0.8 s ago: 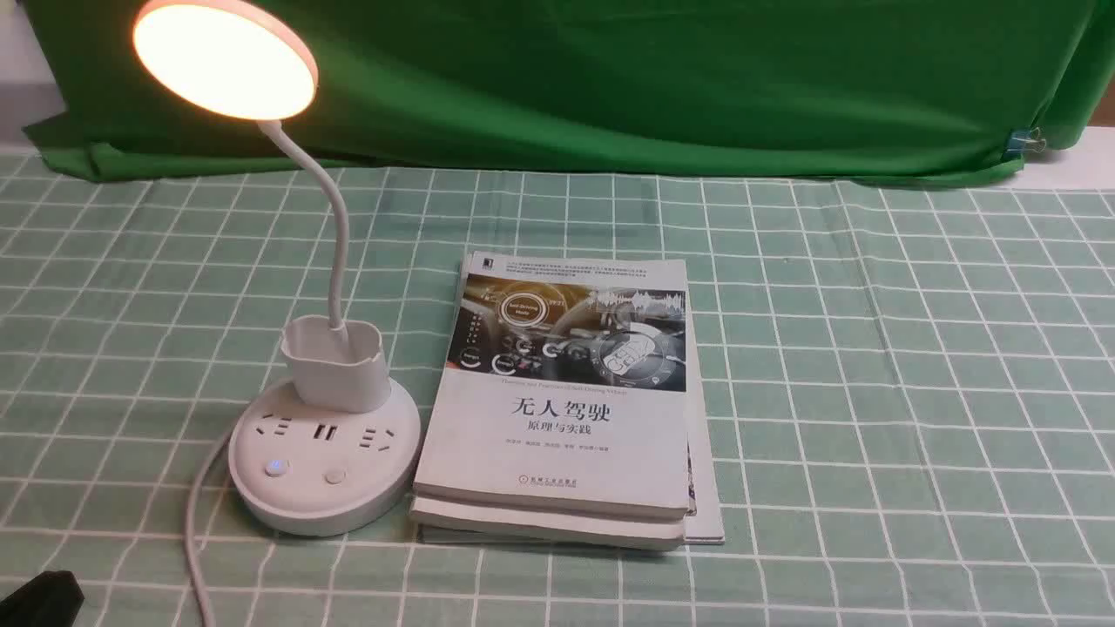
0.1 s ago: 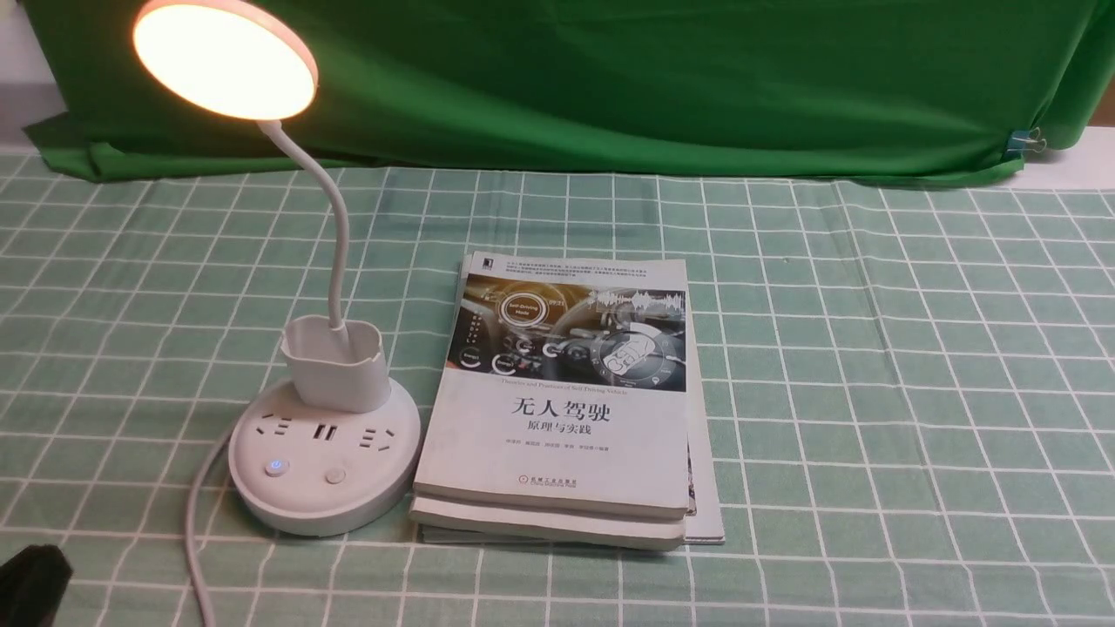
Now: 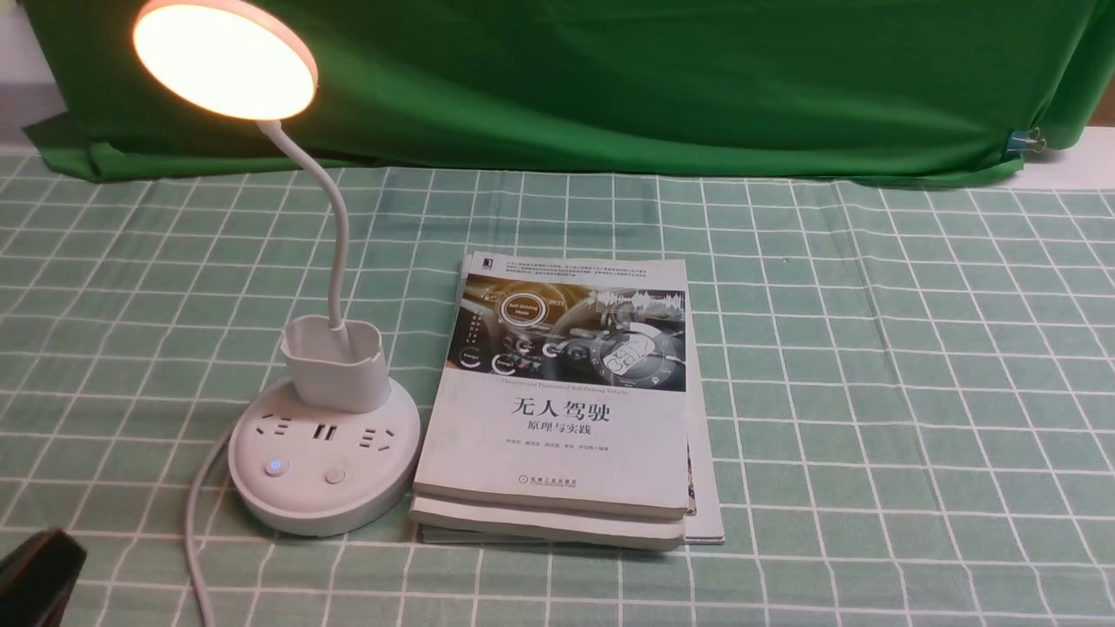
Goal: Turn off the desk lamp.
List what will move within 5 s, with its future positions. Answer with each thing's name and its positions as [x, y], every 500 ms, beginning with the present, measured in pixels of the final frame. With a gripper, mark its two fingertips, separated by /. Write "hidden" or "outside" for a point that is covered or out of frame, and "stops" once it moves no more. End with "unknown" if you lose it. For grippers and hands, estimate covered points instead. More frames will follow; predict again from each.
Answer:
robot's left gripper: [51, 546]/[52, 546] [33, 510]/[34, 510] [137, 572]/[138, 572] [299, 544]/[300, 544] [328, 454]/[328, 455] [341, 467]/[341, 467] [335, 449]/[336, 449] [334, 463]/[334, 463] [331, 460]/[331, 460] [330, 453]/[330, 453] [334, 469]/[334, 469]

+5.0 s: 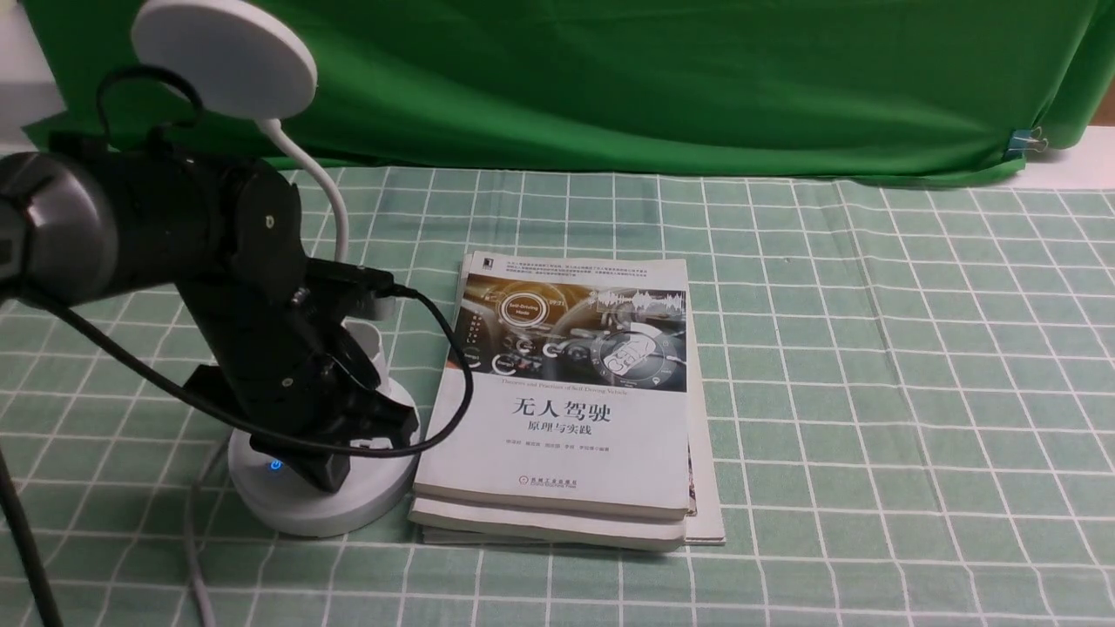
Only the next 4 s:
robot's left gripper: [334, 469]/[334, 469] [294, 464]/[294, 464] [161, 449]/[162, 450] [133, 494]/[136, 495] [69, 525]/[74, 526] [33, 579]/[37, 579] stops

